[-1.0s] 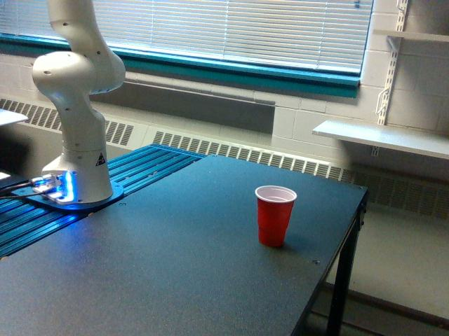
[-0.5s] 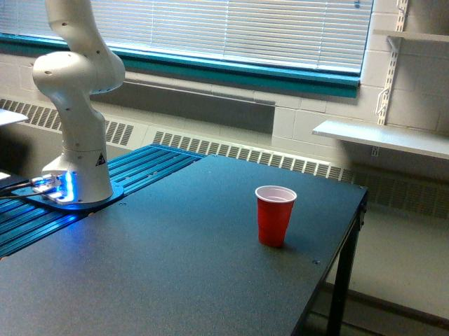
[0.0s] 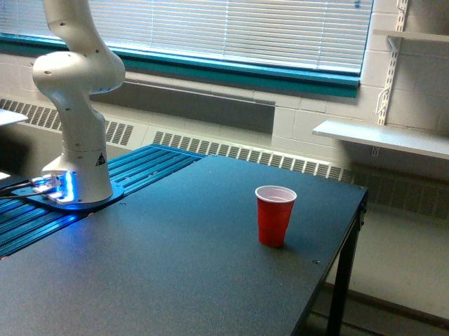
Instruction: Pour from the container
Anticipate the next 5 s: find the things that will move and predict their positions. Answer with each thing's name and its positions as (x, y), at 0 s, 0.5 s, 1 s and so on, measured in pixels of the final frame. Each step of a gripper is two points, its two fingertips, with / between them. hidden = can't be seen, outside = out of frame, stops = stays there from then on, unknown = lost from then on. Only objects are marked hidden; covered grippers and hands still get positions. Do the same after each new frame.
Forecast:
clear plastic cup: hidden (309, 0) (283, 32) (267, 62) (257, 90) (253, 108) (249, 121) (246, 132) (248, 136) (249, 140) (252, 141)
brown nuts: hidden (300, 8) (272, 45) (253, 75) (245, 103) (241, 120) (237, 131) (234, 141) (237, 144) (241, 147) (243, 147)
gripper: outside outside (280, 38)/(281, 39) (263, 73)/(264, 73) (254, 99)/(255, 99) (250, 116)/(251, 116) (247, 129)/(247, 129) (242, 140)/(242, 141) (244, 144)/(244, 144) (246, 146)/(246, 146) (246, 147)/(246, 147)

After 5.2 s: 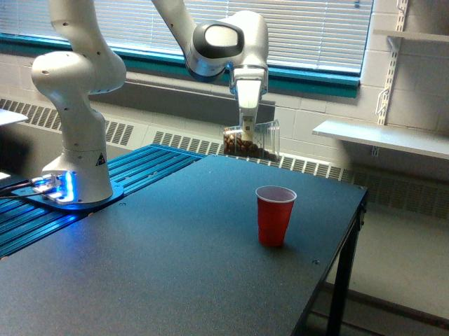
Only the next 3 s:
clear plastic cup: (253, 141) (252, 142) (251, 143) (254, 138) (255, 136) (254, 134) (253, 132)
gripper: (249, 146)/(248, 146) (248, 146)/(248, 146) (247, 146)/(246, 147) (250, 141)/(249, 142) (250, 140)/(250, 141) (248, 139)/(247, 140) (249, 135)/(248, 136)

